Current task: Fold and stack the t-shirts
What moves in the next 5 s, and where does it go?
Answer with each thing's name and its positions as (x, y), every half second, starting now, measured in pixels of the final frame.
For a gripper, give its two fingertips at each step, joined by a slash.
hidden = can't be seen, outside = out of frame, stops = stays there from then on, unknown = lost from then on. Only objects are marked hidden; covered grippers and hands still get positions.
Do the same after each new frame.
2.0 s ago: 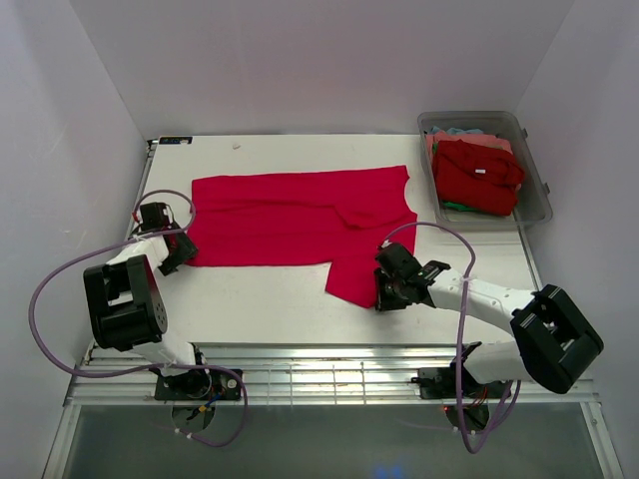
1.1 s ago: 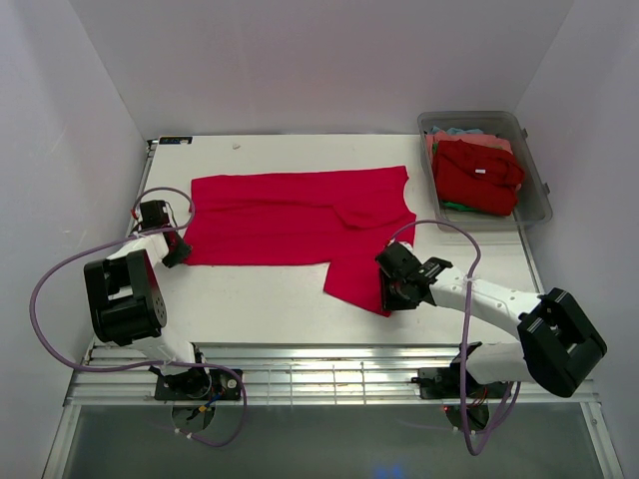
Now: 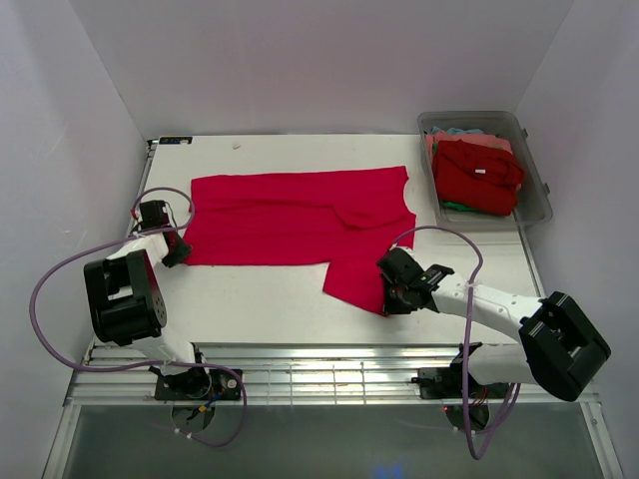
robot's left gripper: (179, 260)/(184, 256) (182, 258)/(182, 258) (182, 263)/(182, 263) (185, 259)/(185, 259) (193, 246)/(193, 246) (193, 221)/(193, 221) (194, 218)/(194, 218) (193, 221)/(193, 221) (172, 214)/(191, 200) (272, 186)/(272, 186) (299, 224)/(303, 223)
robot's right gripper: (384, 310)/(388, 310) (395, 312)/(395, 312) (408, 296)/(408, 296) (415, 299)/(415, 299) (394, 255)/(394, 255) (401, 204)/(401, 204) (405, 184)/(405, 184) (410, 197)/(410, 197) (406, 185)/(416, 183) (383, 205)/(395, 203) (365, 221)/(375, 218)

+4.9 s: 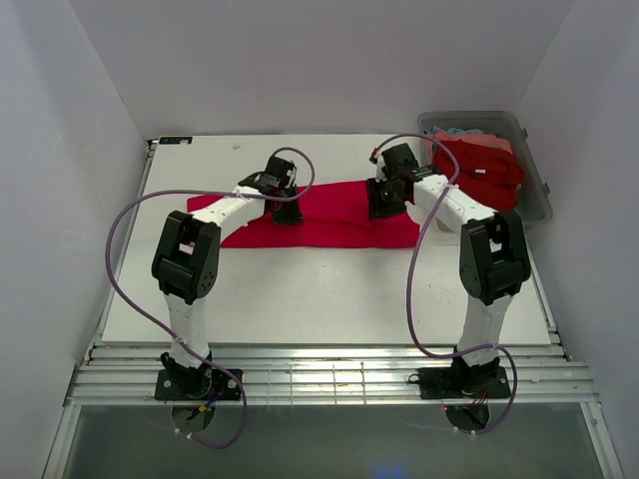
crimson t-shirt: (309, 216) (309, 216) (309, 216) (309, 216) (309, 217) (310, 219) (309, 224) (306, 247) (304, 264) stops
robot's left gripper: (297, 223)/(302, 222) (297, 235)/(300, 235) (298, 236)/(300, 235) (298, 237)/(300, 236) (300, 238)/(301, 237) (300, 242)/(301, 242) (299, 248)/(299, 248) (320, 263)/(320, 263) (367, 253)/(367, 253) (360, 211)/(360, 211) (341, 242)/(341, 242)
robot's right gripper: (369, 219)/(380, 217) (362, 226)/(372, 224) (368, 229)/(369, 228) (359, 194)/(360, 194) (359, 184)/(367, 182) (377, 196)/(383, 195) (389, 237)/(391, 237) (380, 221)/(381, 221) (352, 193)/(354, 192) (371, 170)/(374, 169) (364, 232)/(367, 231)

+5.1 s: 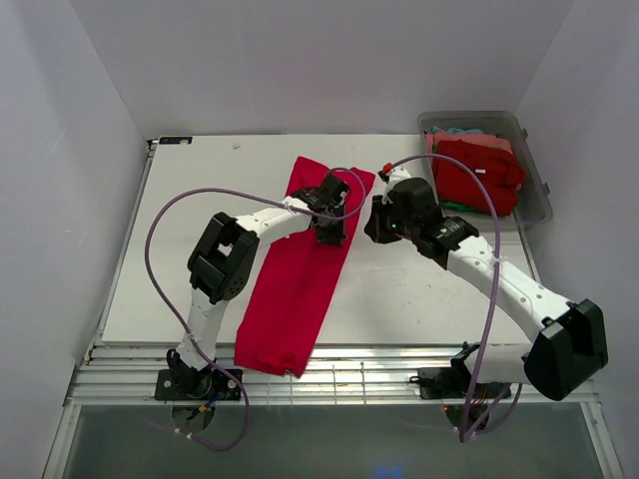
crimson t-shirt: (304, 265) (316, 256) (320, 227) (318, 224) (318, 224) (319, 227) (320, 227) (321, 233) (323, 241) stops
robot's left gripper: (340, 245)/(340, 245) (349, 228)/(349, 228) (346, 195)/(346, 195) (340, 197)/(342, 196) (355, 244)/(356, 244) (357, 248)/(358, 248) (357, 248)/(357, 248) (359, 251)/(359, 251) (358, 252)/(358, 252) (358, 251)/(358, 251) (333, 217)/(358, 214)
robot's right gripper: (366, 229)/(369, 228) (386, 249)/(390, 249) (383, 275)/(388, 275) (364, 296)/(372, 295) (353, 291)/(360, 289) (350, 292)/(357, 290) (354, 302)/(354, 302) (357, 303)/(357, 303) (358, 318)/(360, 317) (372, 315)/(373, 314) (361, 315)/(373, 313)

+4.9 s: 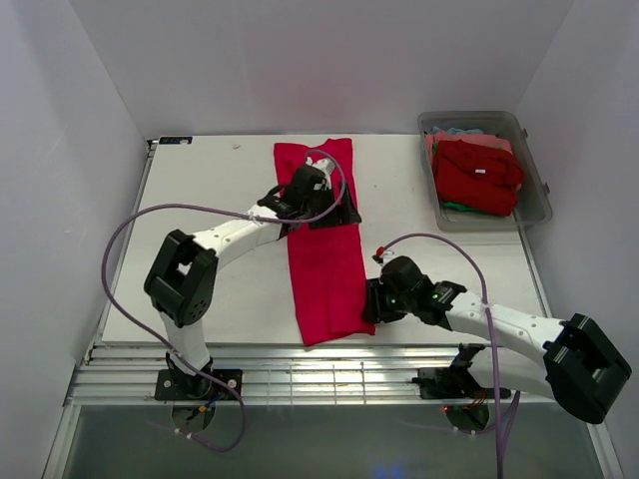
crimson t-shirt: (323, 241) (323, 241) (323, 241) (323, 241) (323, 241) (324, 242) (327, 247) (326, 239) (322, 224) (320, 212) (321, 207)
robot's left gripper: (336, 223)/(360, 220) (295, 283)/(321, 279) (278, 323)/(304, 315) (291, 331)/(314, 320) (306, 338)/(322, 331) (306, 339)/(306, 339) (304, 333)/(304, 333) (309, 305)/(309, 305) (291, 265)/(291, 265) (290, 225)/(290, 225) (297, 207)/(297, 207)
robot's right gripper: (362, 316)/(373, 313) (361, 315)/(373, 312) (363, 315)/(375, 312) (363, 317)/(375, 314) (365, 318)/(373, 316) (369, 322)/(369, 322) (373, 333)/(373, 333) (352, 305)/(352, 305) (347, 278)/(347, 278) (348, 241)/(348, 241) (354, 215)/(354, 215)

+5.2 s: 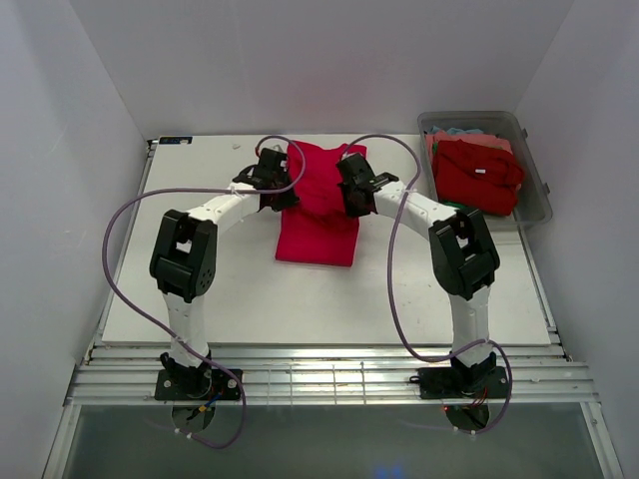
crimson t-shirt: (321, 205) (321, 204) (321, 205) (321, 212) (321, 221) (326, 241) (326, 242) (326, 242) (326, 242) (327, 244) (330, 248)
robot's left gripper: (295, 203)/(295, 203) (263, 202)/(289, 190) (320, 231)/(320, 231) (328, 254)/(328, 254) (321, 273)/(321, 273) (328, 296)/(328, 296) (306, 262)/(336, 258) (275, 297)/(306, 296) (275, 297)/(304, 296) (278, 297)/(303, 295) (288, 301)/(288, 301)
robot's right gripper: (354, 213)/(354, 213) (357, 198)/(366, 196) (331, 211)/(331, 211) (322, 229)/(322, 229) (320, 229)/(320, 229) (326, 214)/(326, 214) (338, 247)/(361, 239) (346, 303)/(372, 298) (341, 303)/(365, 299) (336, 303)/(355, 299) (347, 313)/(347, 313)

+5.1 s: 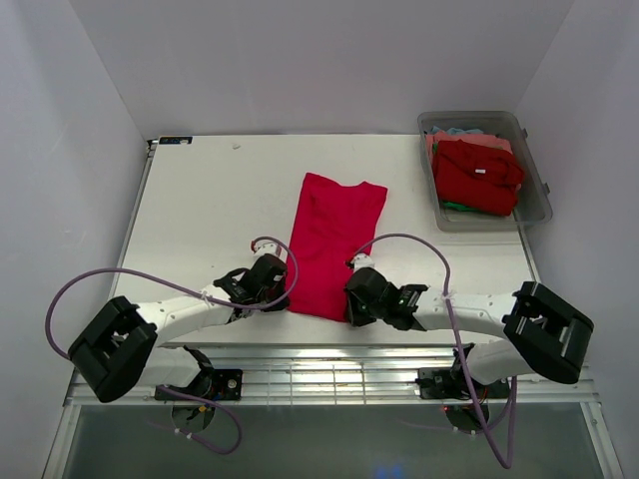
crimson t-shirt: (330, 249) (332, 255) (335, 248) (338, 240) (338, 231) (339, 225) stops
robot's left gripper: (288, 302)/(288, 302) (286, 309)/(286, 309) (296, 267)/(296, 267) (307, 244)/(307, 244) (305, 218)/(305, 218) (313, 194)/(313, 194) (288, 172)/(317, 166) (293, 225)/(320, 220) (284, 212)/(309, 207) (290, 214)/(310, 210) (313, 227)/(331, 227)
robot's right gripper: (346, 316)/(346, 316) (349, 327)/(349, 327) (359, 280)/(359, 280) (371, 256)/(371, 256) (368, 232)/(368, 232) (370, 213)/(370, 213) (358, 190)/(390, 185) (353, 230)/(353, 230) (347, 242)/(347, 242) stops

